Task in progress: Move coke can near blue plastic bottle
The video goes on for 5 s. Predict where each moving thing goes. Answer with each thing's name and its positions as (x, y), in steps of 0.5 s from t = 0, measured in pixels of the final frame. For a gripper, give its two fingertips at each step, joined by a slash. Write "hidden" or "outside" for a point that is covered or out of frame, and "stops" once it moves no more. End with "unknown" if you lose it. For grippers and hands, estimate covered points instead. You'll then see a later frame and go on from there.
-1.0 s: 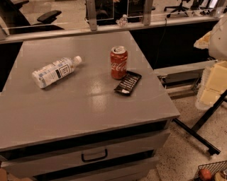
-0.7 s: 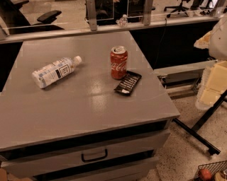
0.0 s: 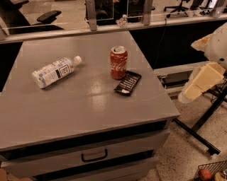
red coke can: (119, 63) (119, 63) (119, 63) (119, 63) (119, 63) (119, 63) (119, 63) (118, 63) (116, 62) (109, 50) (95, 42)
robot gripper: (182, 100)/(192, 45) (170, 93)/(183, 45) (158, 87)/(175, 44) (145, 82)/(165, 44) (133, 78)/(154, 45) (122, 75)/(143, 45) (114, 73)/(132, 45) (108, 69)/(122, 46) (105, 61)/(111, 47) (98, 48)/(104, 37) (83, 39)/(90, 28)

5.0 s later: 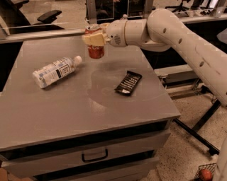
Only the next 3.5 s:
red coke can: (95, 42) (87, 44) (80, 51) (79, 55) (78, 58) (78, 60) stops
robot gripper: (83, 39)/(90, 28) (75, 41)/(82, 31) (68, 49)/(75, 37) (67, 52)/(74, 41) (66, 56)/(73, 44) (71, 61)/(80, 46) (89, 68)/(103, 47) (106, 74)/(126, 47)

